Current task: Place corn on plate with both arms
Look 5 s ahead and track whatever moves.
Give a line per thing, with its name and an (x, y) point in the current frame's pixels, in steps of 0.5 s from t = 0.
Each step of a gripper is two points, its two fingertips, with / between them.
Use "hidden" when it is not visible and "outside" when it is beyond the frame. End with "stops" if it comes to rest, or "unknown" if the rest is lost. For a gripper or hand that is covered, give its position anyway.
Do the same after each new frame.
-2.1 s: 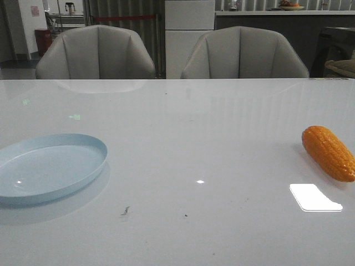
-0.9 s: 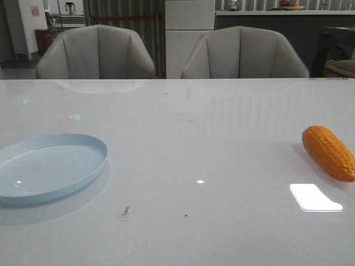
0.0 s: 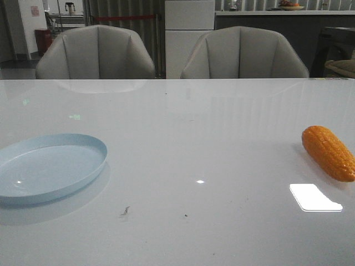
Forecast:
light blue plate: (46, 168) (46, 168) (46, 168) (46, 168) (46, 168) (46, 168) (46, 168) (46, 168) (51, 164) (81, 109) (139, 108)
robot's left gripper: outside outside outside outside outside outside/(8, 153) outside/(12, 170) outside/(9, 172) outside/(2, 169) (28, 109)/(35, 108) (100, 97)/(107, 96)

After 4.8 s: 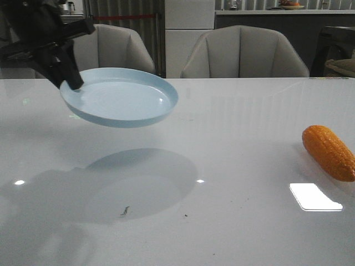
light blue plate: (119, 98) (168, 125) (168, 156) (174, 153) (179, 150) stops
robot's left gripper: (70, 96)/(76, 94) (117, 122)/(123, 121) (120, 153)/(126, 153) (135, 137)/(141, 136) (111, 142)/(131, 141) (120, 46)/(138, 45) outside outside outside outside outside
robot's right gripper: outside outside outside outside outside outside outside outside outside outside (322, 108)/outside

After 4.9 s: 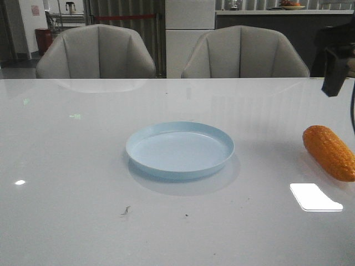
orange corn cob: (329, 154) (330, 154) (331, 154) (322, 143) (280, 101) (237, 121) (193, 141) (189, 142) stops
robot's right gripper: (335, 97)/outside (316, 138)/(353, 138) (312, 159)/(348, 160) (315, 157)/(343, 158) (249, 86)/(271, 84) (179, 104)/(201, 101) (172, 145)/(195, 141) (157, 128)/(189, 128) outside outside outside

